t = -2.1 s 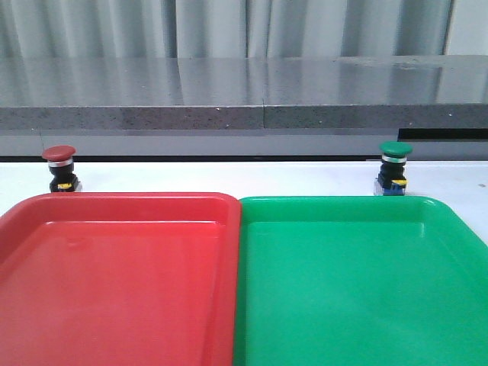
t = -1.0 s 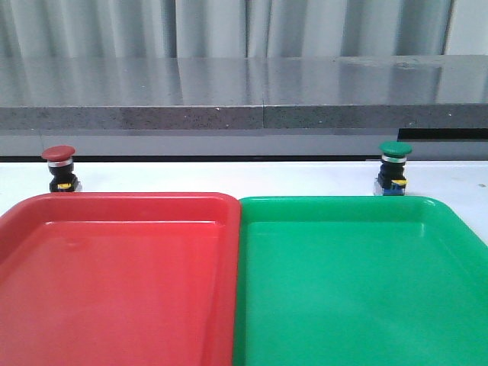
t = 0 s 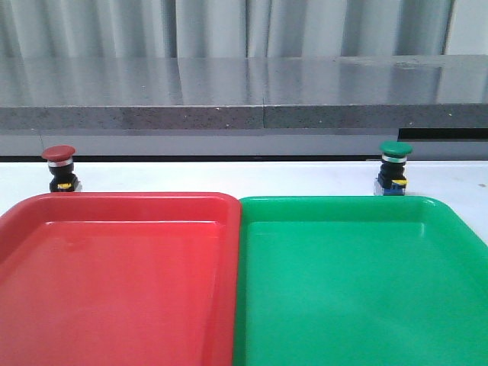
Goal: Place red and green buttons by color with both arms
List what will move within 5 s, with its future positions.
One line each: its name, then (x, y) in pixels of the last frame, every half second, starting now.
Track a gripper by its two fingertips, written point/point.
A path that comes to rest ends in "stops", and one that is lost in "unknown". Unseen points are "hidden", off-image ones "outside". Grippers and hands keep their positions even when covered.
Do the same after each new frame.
red push button: (63, 172) (63, 172) (63, 172) (63, 172) (63, 172) (63, 172) (65, 170) (77, 153) (95, 146) (106, 206) (115, 227)
robot's left gripper: outside outside (1, 84)/(42, 82) (38, 130)/(74, 129) (45, 153)/(80, 151) (49, 163)/(82, 162) (58, 158)/(81, 157) (58, 131)/(82, 130) (83, 121)/(108, 119) (96, 185)/(125, 183) (105, 208)/(134, 205)

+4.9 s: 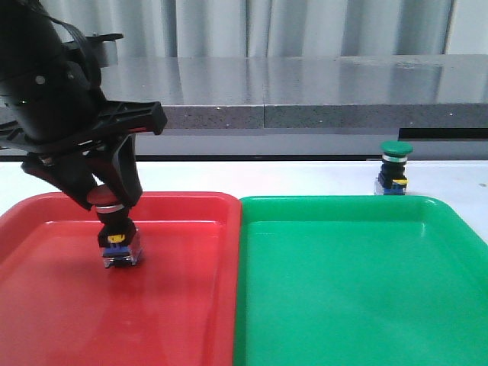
red push button: (116, 226) (113, 229) (110, 232) stops
robot's left gripper: (105, 206)/(134, 203) (96, 214)/(137, 210) (96, 188)/(140, 182) (68, 30)/(71, 29) outside outside outside outside outside outside outside

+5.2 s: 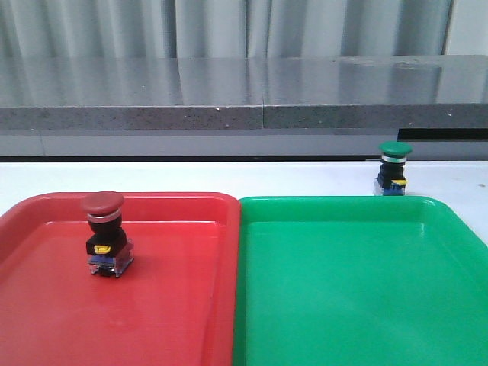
green push button: (393, 170) (393, 170) (393, 170) (393, 170) (393, 170) (393, 170) (394, 166) (398, 144) (402, 122) (396, 126) (373, 171)
robot's right gripper: outside outside outside outside outside (421, 88)/(471, 95) (376, 133)/(418, 139) (367, 166)/(403, 172) (372, 151)/(399, 155) (390, 83)/(420, 89) (368, 139)/(403, 148)

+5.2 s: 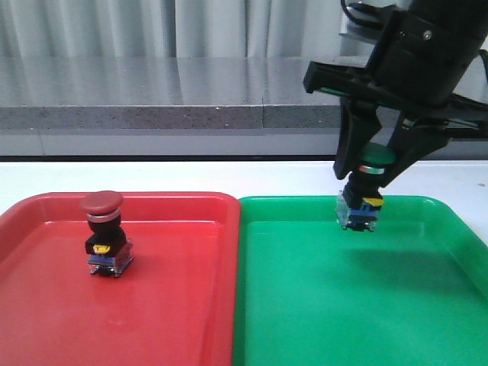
green push button: (364, 188) (360, 209) (355, 231) (354, 235) stops
robot's right gripper: (342, 172)/(377, 181) (331, 228)/(366, 234) (323, 231)/(376, 241) (324, 185)/(378, 198) (399, 136)/(415, 139) outside outside outside outside outside outside

